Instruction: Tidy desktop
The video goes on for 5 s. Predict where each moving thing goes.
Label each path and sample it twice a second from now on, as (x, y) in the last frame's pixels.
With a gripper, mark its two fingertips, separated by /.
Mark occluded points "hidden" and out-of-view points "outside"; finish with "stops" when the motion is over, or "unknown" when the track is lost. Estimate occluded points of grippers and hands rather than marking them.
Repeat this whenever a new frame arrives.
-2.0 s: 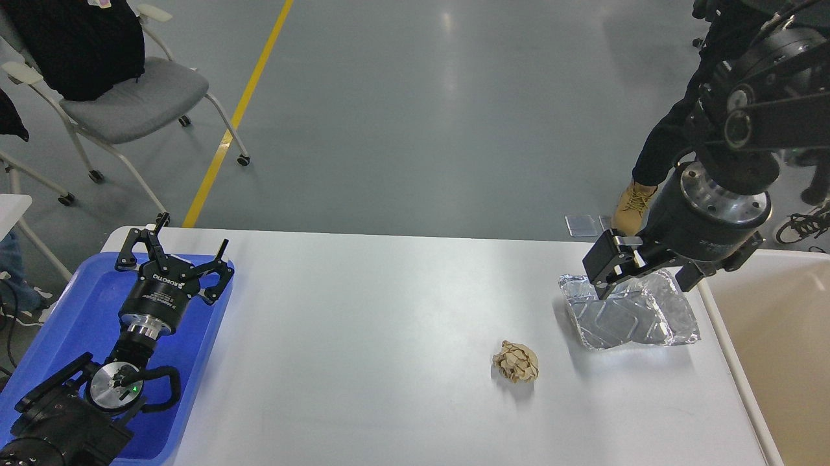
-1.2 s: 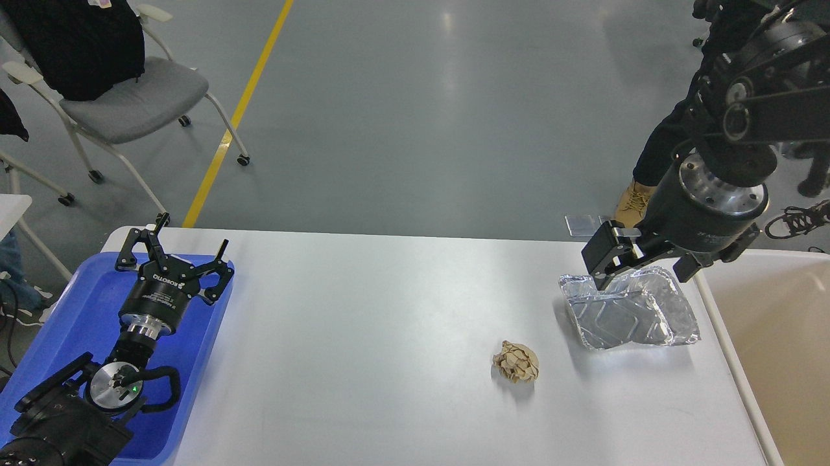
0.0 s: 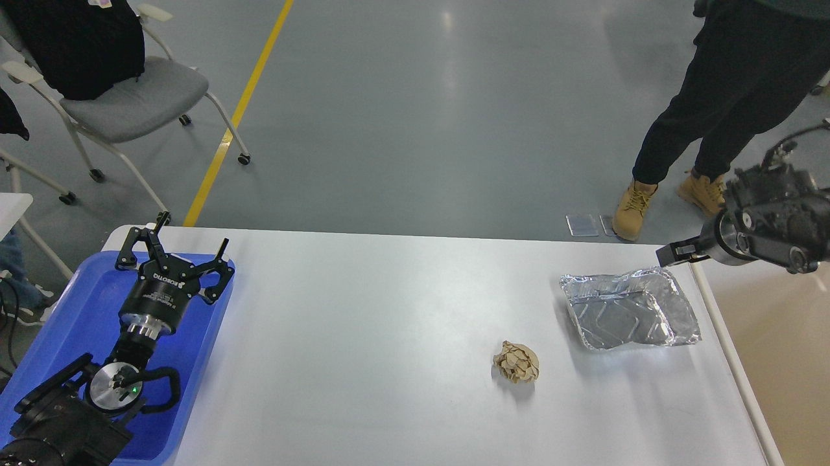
aluminum foil tray: (629, 309) (629, 309) (629, 309) (628, 309) (620, 307) (615, 304) (632, 289) (672, 252) (716, 210) (760, 167) (829, 62)
robot's right gripper: (661, 249)/(716, 238) (665, 280)/(718, 273) (651, 299)/(702, 293) (646, 301)/(679, 296) (657, 300)/(666, 299) (661, 305)/(661, 305) (674, 295)/(674, 295) (723, 249)/(723, 249) (780, 195)/(780, 195) outside outside

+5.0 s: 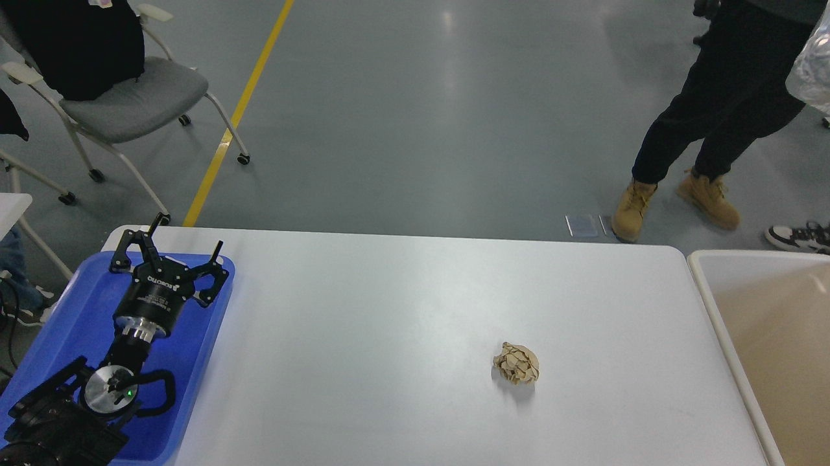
aluminum foil tray: (829, 62) hidden hidden (829, 331) hidden hidden hidden hidden hidden hidden hidden
robot's right gripper: outside outside outside outside outside outside outside (829, 107)/outside (766, 81)/(818, 117) (676, 135)/(735, 158) (606, 200)/(668, 214)

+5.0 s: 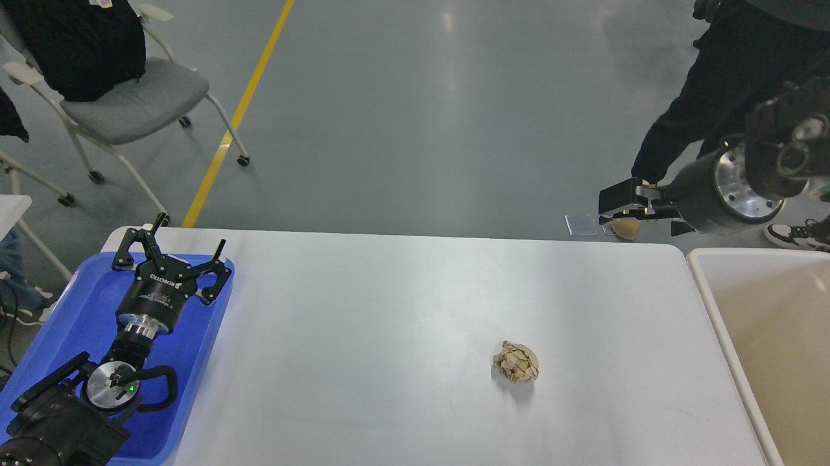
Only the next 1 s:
robot's right gripper: (601, 203)/(664, 216) (535, 256)/(603, 252) (531, 286)/(600, 273)

